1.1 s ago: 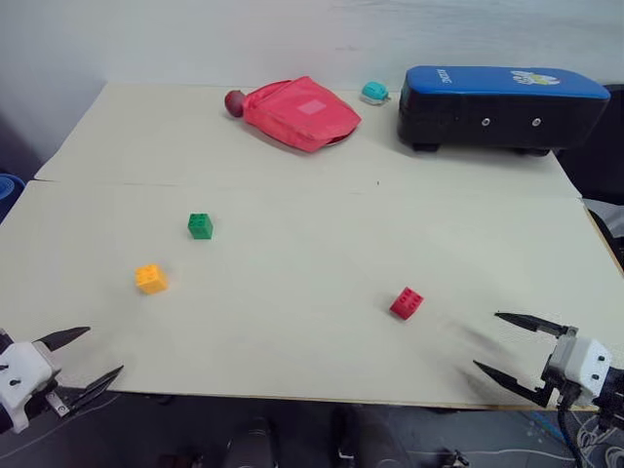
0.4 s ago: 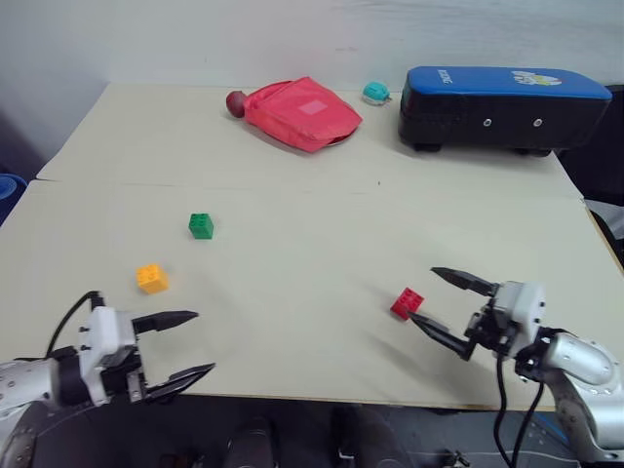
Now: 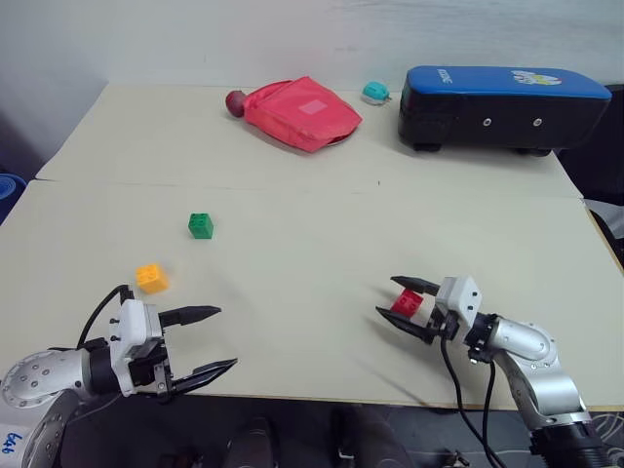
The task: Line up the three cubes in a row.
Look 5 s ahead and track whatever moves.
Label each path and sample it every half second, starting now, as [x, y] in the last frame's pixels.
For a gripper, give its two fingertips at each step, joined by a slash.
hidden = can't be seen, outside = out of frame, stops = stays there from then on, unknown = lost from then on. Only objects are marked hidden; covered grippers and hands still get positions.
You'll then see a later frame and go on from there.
red cube: [407, 303] [381, 306] [333, 308] [331, 307] [334, 308] [337, 308] [339, 309] [338, 309] [339, 309] [343, 309] [345, 309]
green cube: [200, 226] [197, 227] [192, 228] [192, 228] [198, 226] [203, 226] [206, 225] [224, 222] [255, 246] [273, 302] [283, 301]
yellow cube: [151, 279] [148, 280] [143, 282] [143, 282] [149, 279] hidden hidden hidden [153, 277] hidden [167, 265]
left gripper: [221, 309]/[238, 359] [213, 314]/[232, 362] [209, 317]/[230, 363] [191, 317]/[215, 362] [27, 360]/[83, 363] [86, 300]/[133, 299] [166, 243]/[202, 241] [222, 217]/[244, 222] [269, 239]/[275, 257] [291, 297]/[286, 317] [300, 296]/[295, 317]
right gripper: [390, 278]/[375, 307] [360, 289]/[354, 309] [309, 297]/[310, 320] [304, 274]/[301, 321] [394, 255]/[380, 301] [395, 253]/[380, 298] [384, 244]/[368, 291] [390, 247]/[374, 294] [405, 269]/[392, 319] [407, 294]/[398, 347] [403, 291]/[393, 343]

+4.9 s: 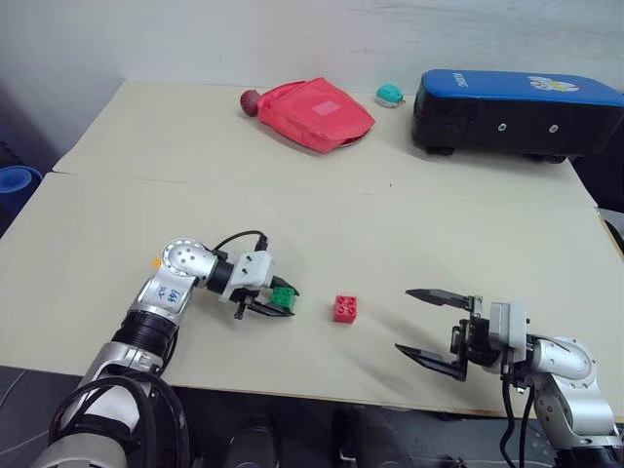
yellow cube: [168, 265] [167, 265] [159, 274] [161, 271] [162, 270] [154, 273] [191, 290] [228, 295] [224, 301] [224, 298] [225, 296]
left gripper: [299, 294]/[294, 314] [301, 303]/[295, 331] [270, 241]/[276, 288] [44, 292]/[94, 311] [97, 260]/[131, 287] [153, 258]/[172, 282] [193, 279]/[195, 302] [232, 285]/[230, 307] [228, 290]/[225, 313] [188, 274]/[186, 312] [165, 276]/[163, 324]
right gripper: [405, 292]/[395, 344] [398, 287]/[387, 338] [386, 282]/[377, 334] [374, 277]/[368, 332] [374, 284]/[368, 339] [375, 261]/[362, 319] [387, 267]/[373, 325] [400, 287]/[390, 344] [405, 286]/[394, 342] [414, 288]/[404, 345] [429, 292]/[421, 350]

